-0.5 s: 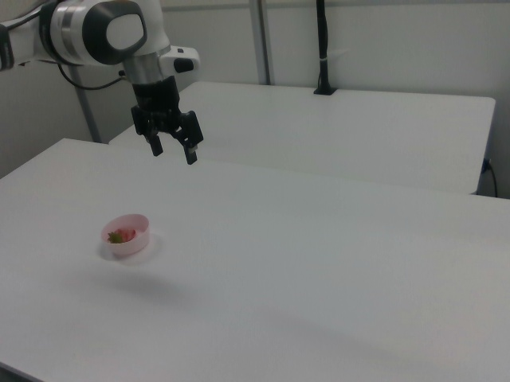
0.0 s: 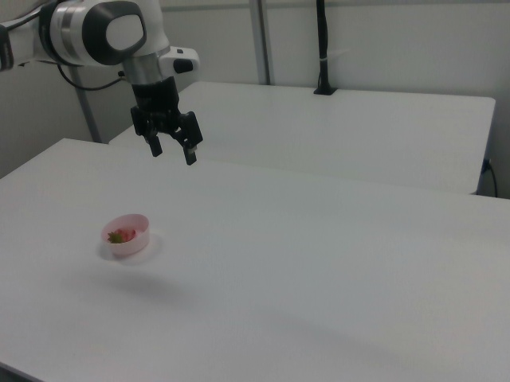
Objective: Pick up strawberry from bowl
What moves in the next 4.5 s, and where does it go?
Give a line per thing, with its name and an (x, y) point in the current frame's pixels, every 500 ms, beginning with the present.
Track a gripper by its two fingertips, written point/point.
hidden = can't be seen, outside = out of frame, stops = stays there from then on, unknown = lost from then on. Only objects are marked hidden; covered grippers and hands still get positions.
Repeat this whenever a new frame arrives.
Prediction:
red strawberry: (122, 236) (122, 236) (122, 236) (120, 235) (118, 234) (115, 217) (135, 203) (213, 215) (230, 226) (234, 237)
gripper: (193, 163)/(161, 156) (181, 170)/(149, 164) (145, 201)/(116, 197) (135, 229)/(114, 224) (133, 239)/(120, 235) (134, 238)/(123, 235) (140, 193)/(128, 189) (230, 214)/(217, 211) (253, 238)/(236, 236) (245, 196)/(215, 189)

